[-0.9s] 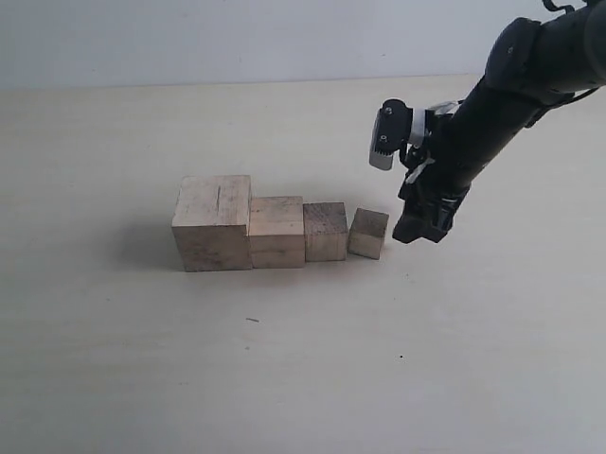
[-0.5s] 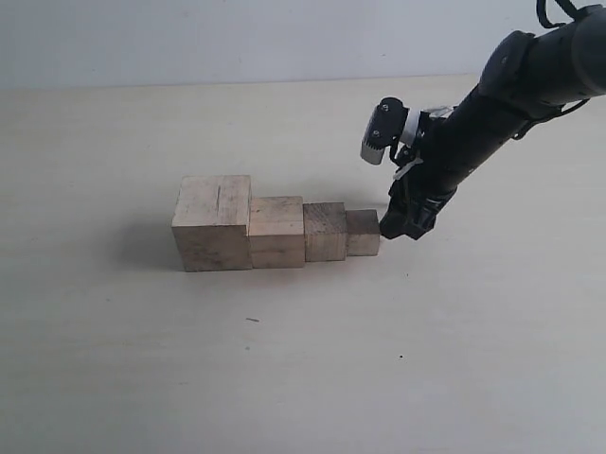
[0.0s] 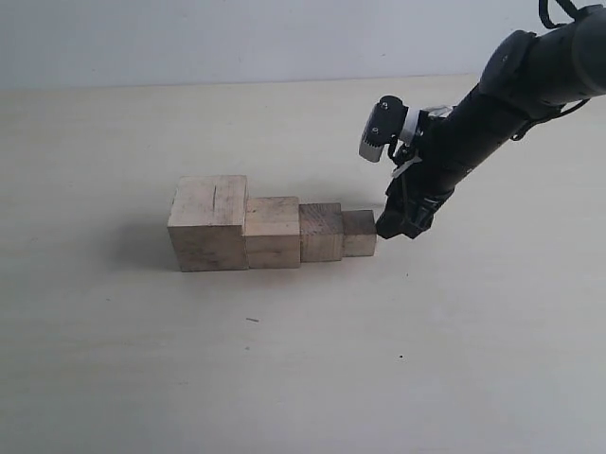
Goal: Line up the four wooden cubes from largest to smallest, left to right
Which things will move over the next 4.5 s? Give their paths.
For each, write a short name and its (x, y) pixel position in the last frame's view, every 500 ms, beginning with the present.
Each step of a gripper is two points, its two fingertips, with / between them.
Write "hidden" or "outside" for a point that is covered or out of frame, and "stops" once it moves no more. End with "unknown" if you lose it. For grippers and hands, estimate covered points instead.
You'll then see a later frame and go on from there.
robot's right gripper: (378, 233)/(391, 198) (429, 165)/(430, 165) (506, 118)/(507, 118) outside outside outside outside outside stops

